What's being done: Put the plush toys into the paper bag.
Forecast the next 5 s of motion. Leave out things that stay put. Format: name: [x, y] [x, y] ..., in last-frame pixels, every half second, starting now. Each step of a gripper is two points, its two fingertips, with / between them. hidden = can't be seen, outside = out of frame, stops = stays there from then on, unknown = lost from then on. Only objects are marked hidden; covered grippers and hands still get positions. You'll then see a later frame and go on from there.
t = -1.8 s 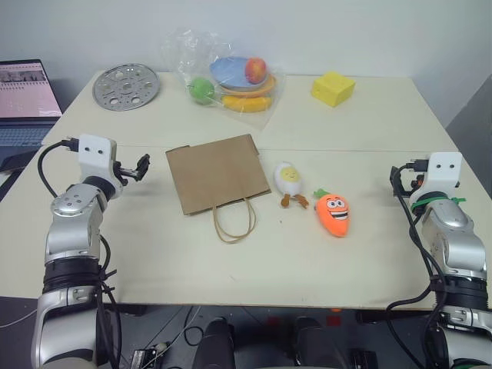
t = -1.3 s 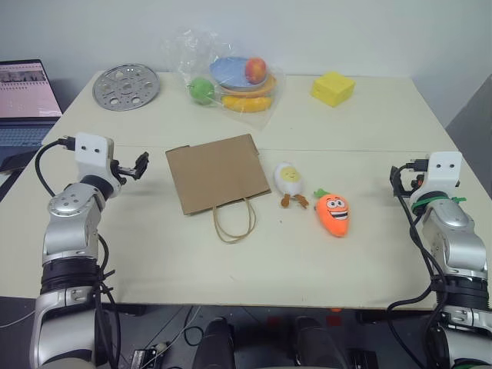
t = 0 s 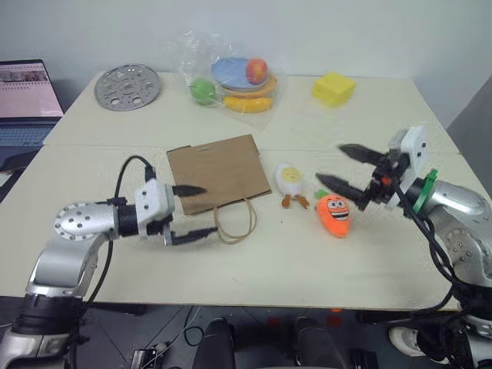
brown paper bag: [219, 175] [219, 175] [219, 175] [222, 173] [226, 170] [229, 163] [225, 159] [198, 152] [171, 146] [192, 153] [197, 166]
left gripper: [208, 190]/[218, 228] [225, 214]/[229, 251] [230, 198]/[234, 234] [236, 199]/[241, 224] [236, 182]/[240, 194] [233, 144]/[235, 147] [227, 119]/[228, 122] [185, 79]/[186, 83] [142, 40]/[145, 45] [172, 78]/[174, 82] [190, 116]/[192, 119]
right gripper: [315, 175]/[337, 147] [301, 212]/[317, 177] [302, 201]/[323, 169] [300, 197]/[322, 166] [298, 195]/[322, 165] [283, 185]/[302, 163] [254, 169]/[257, 164] [243, 180]/[247, 176] [231, 191]/[236, 187] [242, 186]/[247, 182] [235, 176]/[236, 166]

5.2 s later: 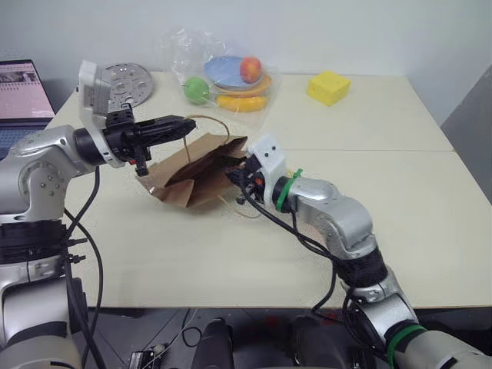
brown paper bag: [197, 170] [195, 162] [193, 155] [198, 168] [197, 161] [196, 161] [198, 160] stops
white egg plush toy: [283, 184] [283, 184] [284, 184] [284, 184] hidden [284, 184] [283, 183] [287, 175] [256, 161] [226, 167] [197, 164]
left gripper: [194, 121]/[195, 125] [172, 84]/[173, 88] [149, 46]/[151, 50] [175, 83]/[177, 87] [182, 96]/[184, 100] [178, 99]/[180, 103] [179, 101]/[181, 105] [180, 101]/[182, 105] [189, 102]/[190, 106] [196, 100]/[198, 104] [202, 101]/[204, 105]
right gripper: [225, 173]/[223, 158] [224, 182]/[224, 171] [222, 190]/[225, 184] [223, 194]/[228, 191] [225, 158]/[229, 153] [278, 181]/[309, 165] [279, 188]/[296, 178] [286, 185]/[294, 180] [261, 171]/[268, 165] [230, 174]/[237, 166] [198, 172]/[206, 160]

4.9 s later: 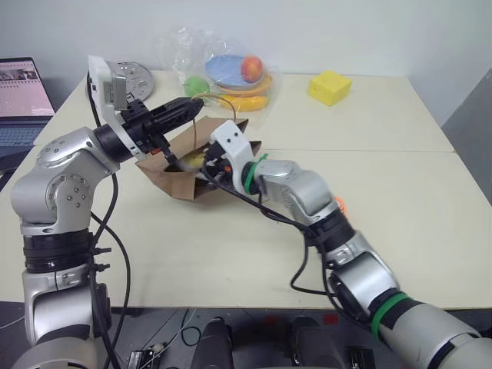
white egg plush toy: [196, 163] [200, 168] [208, 173] stops
orange carrot plush toy: [330, 213] [330, 213] [330, 213] [329, 212] [328, 212] [328, 210] [310, 158] [234, 164] [224, 159] [227, 159] [229, 159]
left gripper: [202, 100]/[204, 104] [202, 104]/[204, 108] [202, 105]/[203, 109] [199, 107]/[201, 111] [198, 108]/[200, 111] [198, 108]/[199, 112] [196, 111]/[198, 115] [201, 104]/[203, 108] [203, 104]/[204, 108] [205, 105]/[206, 109] [207, 107]/[208, 111]
right gripper: [199, 171]/[205, 161] [192, 175]/[208, 155] [261, 182]/[283, 160] [314, 208]/[338, 194] [324, 229]/[346, 220] [331, 228]/[338, 224] [324, 178]/[330, 171] [252, 181]/[256, 173] [239, 171]/[244, 164] [238, 171]/[249, 160] [237, 172]/[254, 156]

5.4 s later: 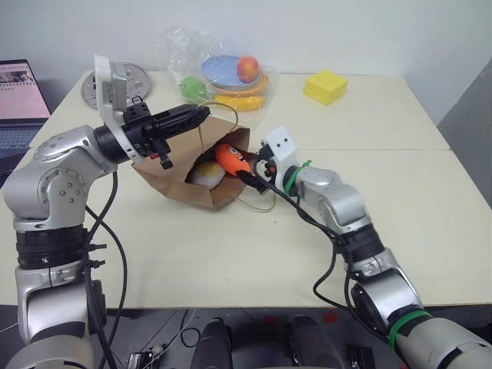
brown paper bag: [199, 162] [197, 163] [200, 161] [218, 160] [228, 170] [229, 177] [229, 176] [231, 176] [234, 175] [236, 174] [227, 156]
white egg plush toy: [208, 175] [208, 175] [211, 174] [228, 168] hidden hidden hidden [233, 184] hidden hidden hidden
orange carrot plush toy: [231, 159] [230, 160] [234, 160] [238, 149] [235, 154] [232, 162] [232, 165] [232, 166] [234, 165] [234, 165] hidden
left gripper: [208, 108]/[210, 112] [207, 109]/[208, 113] [206, 109]/[207, 113] [200, 99]/[202, 103] [201, 111]/[202, 114] [200, 139]/[209, 145] [193, 175]/[220, 186] [195, 192]/[230, 203] [207, 186]/[230, 193] [215, 182]/[225, 184] [203, 158]/[206, 159]
right gripper: [236, 172]/[258, 152] [240, 210]/[261, 184] [251, 211]/[260, 199] [266, 162]/[269, 159] [254, 144]/[256, 139] [242, 158]/[245, 144] [260, 160]/[265, 124] [270, 163]/[278, 116] [273, 161]/[283, 115] [274, 159]/[287, 114] [299, 143]/[314, 101]

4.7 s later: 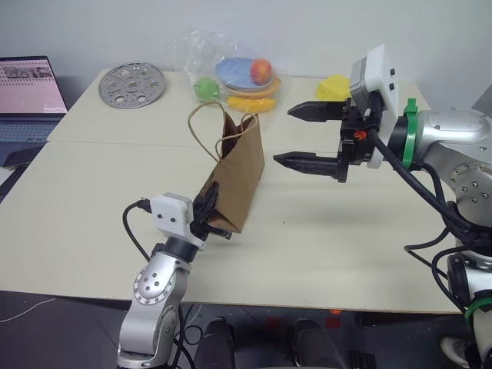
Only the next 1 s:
brown paper bag: [234, 174] [222, 144] [281, 194]
left gripper: [214, 183]/[218, 183] [196, 141]/[198, 144] [245, 171]/[246, 175]
right gripper: [273, 158]/[287, 112] [316, 134]/[332, 93] [354, 128]/[361, 92]

